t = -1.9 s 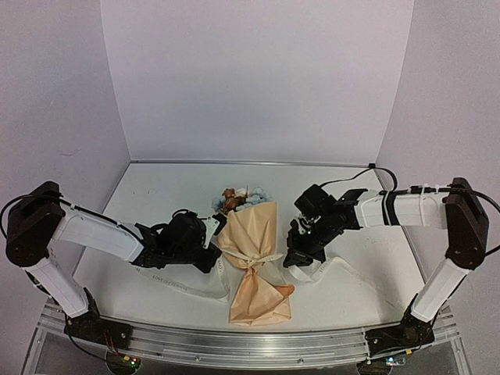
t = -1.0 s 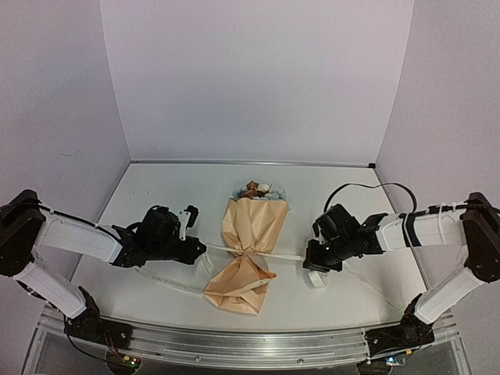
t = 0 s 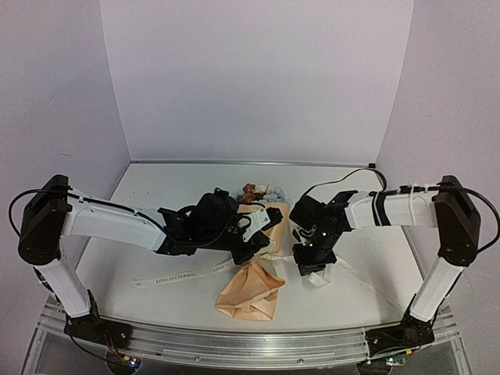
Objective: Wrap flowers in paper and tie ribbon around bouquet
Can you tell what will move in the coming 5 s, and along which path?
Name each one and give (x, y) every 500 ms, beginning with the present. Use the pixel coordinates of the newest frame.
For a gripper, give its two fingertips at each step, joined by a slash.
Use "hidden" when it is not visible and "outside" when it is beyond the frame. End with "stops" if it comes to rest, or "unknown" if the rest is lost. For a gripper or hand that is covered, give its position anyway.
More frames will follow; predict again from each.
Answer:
peach paper-wrapped bouquet: (256, 250) (256, 251) (256, 251) (256, 251) (256, 251) (256, 251) (256, 251) (255, 251) (268, 257) (284, 264) (282, 265)
cream printed ribbon: (258, 267) (258, 269) (258, 270) (258, 270) (258, 270) (258, 270) (258, 270) (258, 268) (264, 270) (272, 273) (272, 275)
left gripper: (270, 240)/(269, 243) (283, 261)/(284, 271) (271, 234)/(280, 250) (236, 230)/(235, 233) (246, 235)/(245, 238) (253, 227)/(253, 230) (254, 232)/(253, 236) (256, 229)/(256, 232) (261, 238)/(260, 241) (265, 251)/(265, 254) (261, 243)/(260, 246)
right gripper: (301, 274)/(304, 275) (298, 276)/(301, 277) (293, 273)/(296, 273) (301, 272)/(305, 273) (326, 278)/(331, 279) (335, 280)/(342, 281) (337, 278)/(343, 280) (339, 278)/(346, 280) (340, 278)/(346, 279) (340, 277)/(346, 278) (318, 281)/(327, 282)

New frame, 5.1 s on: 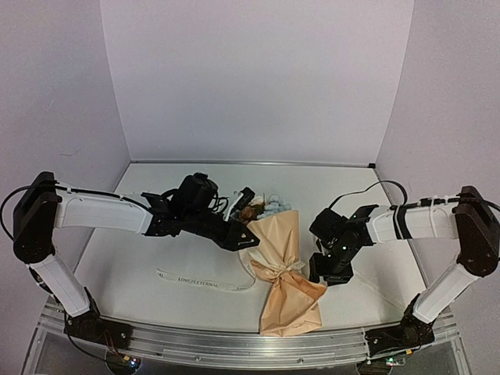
peach paper-wrapped bouquet: (280, 265) (276, 264) (276, 264) (273, 263) (264, 262) (262, 262) (262, 262) (262, 262) (262, 262) (259, 260) (259, 259)
left gripper: (259, 240)/(259, 243) (235, 244)/(234, 247) (242, 248)/(241, 252) (242, 241)/(241, 245) (256, 232)/(255, 235) (275, 247)/(274, 250) (288, 247)/(287, 250) (293, 253)/(291, 256) (297, 270)/(294, 272) (281, 298)/(279, 300) (281, 295)/(279, 297)
right gripper: (311, 283)/(320, 284) (307, 284)/(319, 285) (306, 283)/(318, 284) (302, 280)/(313, 280) (282, 271)/(294, 273) (296, 270)/(310, 270) (327, 276)/(342, 275) (339, 281)/(353, 280) (340, 281)/(354, 280) (342, 279)/(359, 277) (327, 270)/(346, 268)

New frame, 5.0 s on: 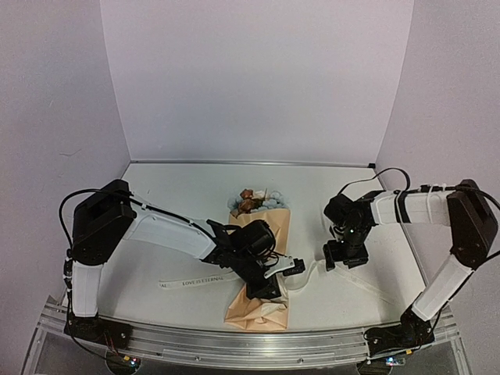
cream printed ribbon: (270, 280) (270, 280) (270, 276) (268, 266) (264, 257) (259, 257) (258, 258) (256, 261) (255, 274) (260, 277) (263, 278)
left gripper: (281, 295)/(279, 297) (280, 292)/(278, 294) (281, 278)/(279, 280) (286, 252)/(284, 254) (295, 249)/(293, 252) (294, 254)/(295, 261) (275, 234)/(280, 243) (257, 208)/(257, 213) (256, 206)/(256, 210) (263, 220)/(264, 225) (273, 232)/(274, 237)
right gripper: (327, 270)/(346, 268) (322, 270)/(329, 269) (323, 256)/(327, 256) (324, 232)/(328, 233) (314, 199)/(317, 201) (297, 191)/(300, 193) (293, 201)/(296, 203) (289, 221)/(291, 223) (294, 275)/(297, 278) (308, 287)/(311, 289) (307, 285)/(311, 287)

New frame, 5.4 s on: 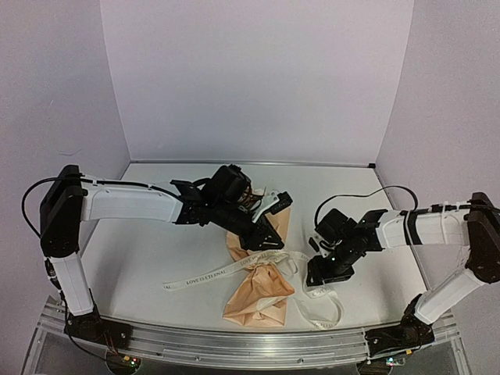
cream printed ribbon: (266, 278) (266, 278) (262, 275) (258, 273) (256, 271) stops
left gripper: (282, 242)/(283, 247) (271, 241)/(271, 245) (262, 233)/(264, 241) (265, 232)/(267, 246) (269, 243)/(270, 260) (275, 245)/(275, 259) (271, 245)/(271, 251) (258, 251)/(257, 253) (254, 254)/(253, 256) (253, 255)/(252, 257) (251, 249)/(250, 251)
right gripper: (307, 284)/(311, 286) (312, 298)/(316, 300) (301, 275)/(304, 277) (286, 255)/(288, 258) (279, 248)/(282, 251) (278, 250)/(281, 253) (288, 263)/(291, 266) (298, 271)/(301, 273) (292, 261)/(295, 263) (295, 267)/(297, 269) (284, 239)/(287, 242)

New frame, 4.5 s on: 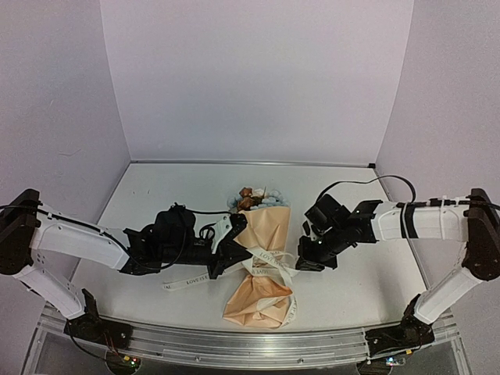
cream printed ribbon: (255, 271) (255, 270) (255, 268) (255, 265) (256, 263) (258, 262) (259, 261) (258, 262) stops
left gripper: (253, 255)/(252, 257) (251, 248)/(250, 251) (248, 242)/(247, 245) (251, 232)/(251, 235) (266, 225)/(266, 228) (280, 218)/(280, 222) (291, 213)/(291, 217) (286, 215)/(286, 219) (282, 217)/(282, 220) (278, 220)/(278, 223) (275, 224)/(275, 227)
right gripper: (295, 267)/(298, 270) (284, 237)/(286, 240) (284, 244)/(286, 246) (281, 242)/(284, 245) (294, 244)/(296, 246) (306, 246)/(308, 248) (314, 246)/(316, 250) (299, 242)/(304, 249) (285, 238)/(293, 247) (280, 241)/(290, 250) (281, 247)/(292, 255)

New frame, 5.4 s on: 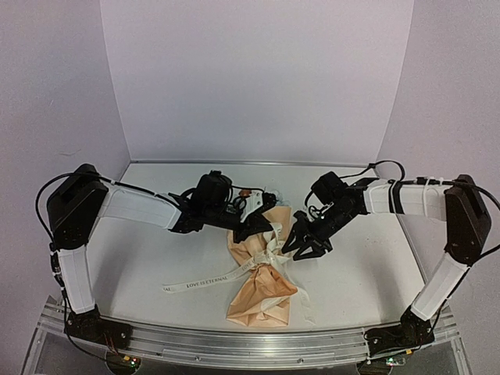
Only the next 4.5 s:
left gripper: (273, 227)/(273, 230) (273, 233)/(273, 237) (273, 241)/(273, 244) (273, 248)/(273, 251) (274, 245)/(278, 258) (262, 225)/(268, 240) (263, 220)/(269, 233) (269, 225)/(270, 231) (262, 227)/(261, 230) (261, 224)/(260, 227)
right gripper: (282, 252)/(294, 259) (283, 246)/(292, 252) (285, 240)/(291, 244) (286, 234)/(289, 237) (285, 231)/(287, 233) (280, 235)/(283, 238) (275, 237)/(278, 240) (275, 239)/(277, 242) (285, 254)/(287, 257) (288, 255)/(291, 258)

